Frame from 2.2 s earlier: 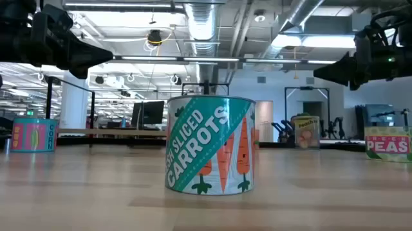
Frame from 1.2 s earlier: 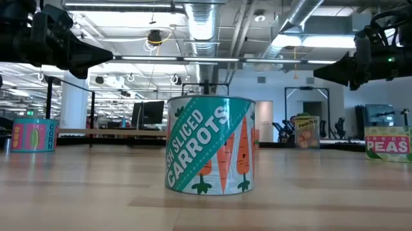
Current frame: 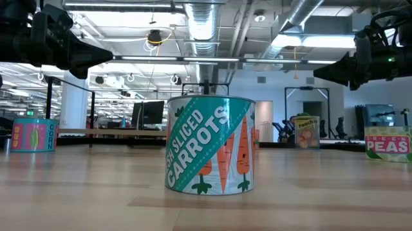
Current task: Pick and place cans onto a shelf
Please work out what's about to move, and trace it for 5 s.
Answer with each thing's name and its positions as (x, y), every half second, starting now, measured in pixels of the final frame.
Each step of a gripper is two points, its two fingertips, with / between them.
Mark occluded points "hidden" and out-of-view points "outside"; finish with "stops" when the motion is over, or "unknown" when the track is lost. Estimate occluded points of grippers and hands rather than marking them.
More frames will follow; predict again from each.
robot's right gripper: (313, 75)/(314, 77) (313, 75)/(314, 77) (313, 75)/(314, 76) (314, 59)/(314, 61) (301, 58)/(301, 59) (268, 72)/(268, 72) (246, 99)/(246, 99) (242, 118)/(243, 118) (242, 133)/(245, 132) (239, 126)/(241, 125) (241, 127)/(243, 125)

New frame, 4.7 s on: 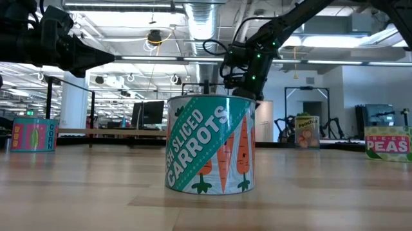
small red and green can: hidden hidden hidden hidden (212, 63) (180, 89) hidden (172, 121) stops
robot's right gripper: (239, 124)/(242, 123) (242, 127)/(243, 125) (245, 138)/(245, 136) (249, 97)/(249, 97) (201, 43)/(201, 43) (179, 83)/(179, 83) (174, 103)/(174, 103) (174, 112)/(175, 112) (167, 106)/(169, 105) (189, 57)/(189, 57) (189, 38)/(189, 38)

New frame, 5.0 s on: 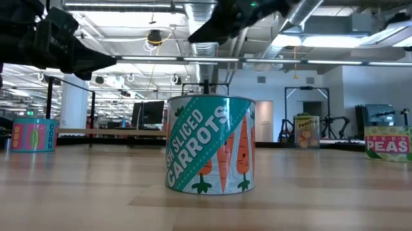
tall yellow and red corn can: hidden hidden hidden hidden hidden hidden (203, 100) (167, 65) (156, 80) (153, 110) (153, 116)
robot's left gripper: (115, 62)/(115, 62) (120, 68)/(120, 68) (129, 66)/(129, 66) (160, 56)/(160, 56) (201, 76)/(200, 76) (214, 102)/(212, 107) (208, 101)/(207, 101) (168, 34)/(168, 34) (152, 83)/(152, 83) (159, 102)/(159, 102) (159, 103)/(159, 103)
robot's right gripper: (189, 38)/(189, 38) (235, 38)/(235, 38) (258, 73)/(258, 74) (262, 80)/(262, 80) (261, 79)/(260, 79) (261, 79)/(261, 79) (261, 79)/(261, 79) (262, 77)/(261, 77) stops

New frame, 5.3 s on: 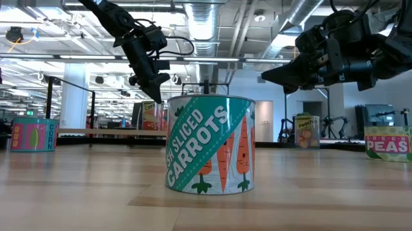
tall peach can: (307, 132) (307, 132) (307, 132) (307, 132) (307, 132) (307, 132) (306, 132) (305, 132) (307, 130) (283, 120) (236, 108)
robot's left gripper: (159, 103)/(159, 103) (158, 103)/(158, 103) (155, 101)/(157, 102) (156, 93)/(157, 94) (171, 80)/(171, 80) (160, 47)/(160, 47) (151, 48)/(151, 48) (151, 47)/(151, 47) (150, 51)/(150, 51) stops
robot's right gripper: (262, 74)/(262, 74) (262, 74)/(262, 74) (262, 74)/(262, 74) (263, 74)/(262, 74) (276, 88)/(276, 88) (299, 91)/(301, 90) (306, 116)/(310, 111) (309, 125)/(311, 121) (307, 115)/(307, 114) (289, 103)/(289, 103) (235, 80)/(235, 80)

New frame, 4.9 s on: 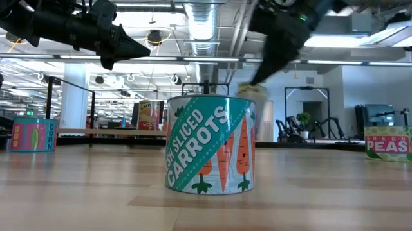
tall peach can: (249, 106) (185, 118) (173, 125) (173, 126) (173, 126) (173, 126) hidden hidden (121, 84) (121, 104) (124, 111)
robot's left gripper: (150, 53)/(150, 52) (150, 53)/(150, 53) (149, 55)/(149, 55) (150, 53)/(150, 53) (165, 60)/(164, 60) (175, 98)/(172, 100) (179, 105)/(179, 106) (145, 52)/(145, 52) (130, 73)/(130, 73) (127, 90)/(127, 90) (130, 98)/(130, 98)
robot's right gripper: (250, 85)/(250, 85) (182, 91)/(182, 91) (170, 99)/(171, 98) (203, 58)/(201, 58) (242, 53)/(242, 54) (247, 50)/(247, 50) (248, 52)/(248, 52) (249, 52)/(248, 53) (250, 50)/(249, 50) (249, 47)/(249, 47) (249, 46)/(248, 46)

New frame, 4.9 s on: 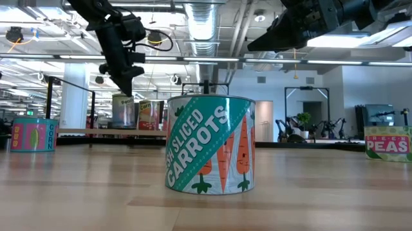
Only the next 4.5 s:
tall peach can: (124, 111) (127, 112) (130, 114) stops
small teal and pink corn can: (34, 135) (34, 135) (34, 135) (34, 135) (34, 135) (34, 135) (34, 135) (34, 135) (40, 132) (48, 128)
robot's left gripper: (130, 95)/(130, 95) (131, 101)/(131, 101) (138, 100)/(138, 100) (139, 100)/(139, 100) (139, 100)/(140, 100) (134, 89)/(136, 90) (136, 65)/(136, 65) (74, 82)/(74, 82) (55, 103)/(53, 107) (44, 126)/(42, 129)
robot's right gripper: (249, 46)/(248, 46) (248, 46)/(248, 46) (248, 46)/(248, 46) (248, 46)/(248, 46) (248, 45)/(248, 46) (248, 45)/(248, 45) (253, 52)/(253, 52) (269, 62)/(269, 62) stops

